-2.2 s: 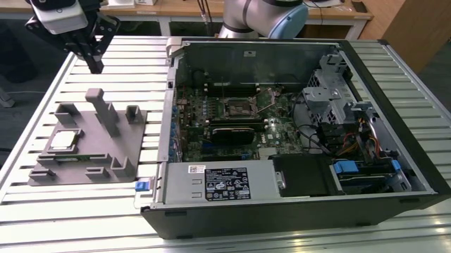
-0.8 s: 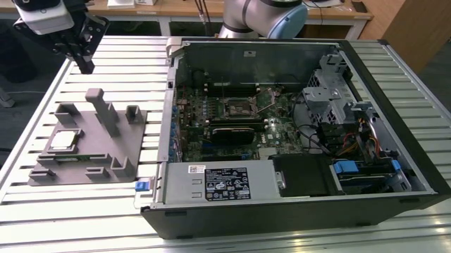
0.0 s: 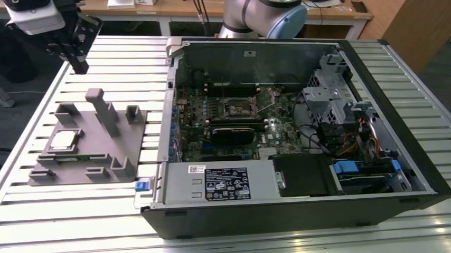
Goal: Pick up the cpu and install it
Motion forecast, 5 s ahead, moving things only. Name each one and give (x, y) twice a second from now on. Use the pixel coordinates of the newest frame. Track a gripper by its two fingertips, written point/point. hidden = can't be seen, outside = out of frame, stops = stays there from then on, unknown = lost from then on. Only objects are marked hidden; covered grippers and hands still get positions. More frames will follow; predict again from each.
gripper: (87, 76)/(87, 76) (81, 76)/(81, 76) (77, 76)/(77, 76) (73, 76)/(73, 76) (70, 77)/(70, 77) (66, 77)/(66, 77) (62, 77)/(61, 77) (57, 78)/(56, 77) (53, 78)/(52, 78) (48, 78)/(48, 78) (44, 78)/(43, 78)

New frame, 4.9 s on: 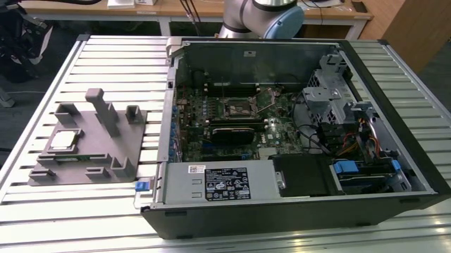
gripper: (45, 78)/(44, 78) (40, 79)/(40, 79) (35, 80)/(34, 80) (29, 80)/(28, 80) (23, 80)/(22, 80) (18, 81)/(18, 81) (16, 81)/(16, 81) (16, 82)/(16, 82) (17, 83)/(17, 83) stops

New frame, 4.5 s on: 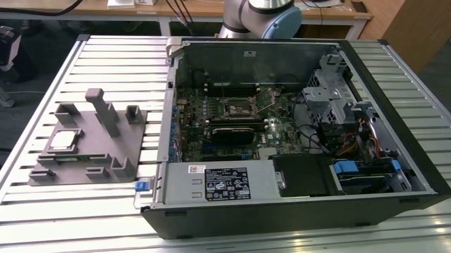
gripper: (18, 84)/(17, 84) (19, 85)/(18, 85) (20, 88)/(20, 88) (24, 92)/(20, 92) (31, 94)/(16, 93) (36, 94)/(11, 93) (39, 95)/(9, 94) (40, 96)/(10, 95) (41, 97)/(11, 96) stops

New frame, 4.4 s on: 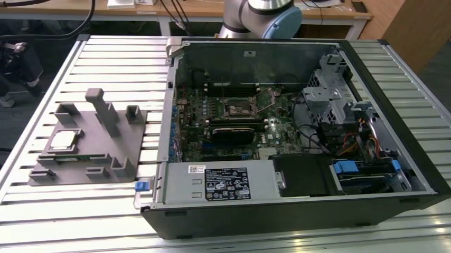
gripper: (41, 98)/(12, 97) (42, 99)/(13, 98) (42, 99)/(13, 98) (43, 100)/(14, 99) (44, 101)/(15, 100) (47, 103)/(15, 102) (50, 106)/(16, 105) (52, 108)/(18, 107) stops

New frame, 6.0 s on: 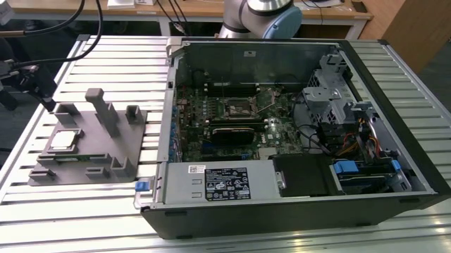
gripper: (55, 112)/(21, 111) (55, 112)/(21, 111) (56, 113)/(22, 112) (56, 114)/(23, 113) (57, 114)/(24, 113) (58, 114)/(25, 113) (59, 115)/(26, 114) (60, 117)/(27, 117) (61, 120)/(28, 119) (64, 122)/(31, 121) (65, 123)/(32, 123)

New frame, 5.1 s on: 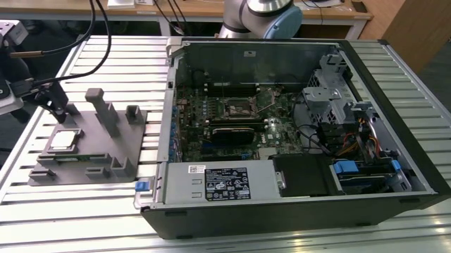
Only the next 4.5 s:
gripper: (65, 123)/(32, 123) (65, 123)/(32, 124) (66, 123)/(32, 124) (66, 123)/(33, 124) (66, 123)/(33, 125) (67, 124)/(34, 125) (69, 126)/(36, 128) (71, 128)/(39, 130) (72, 130)/(41, 131) (74, 132)/(43, 133)

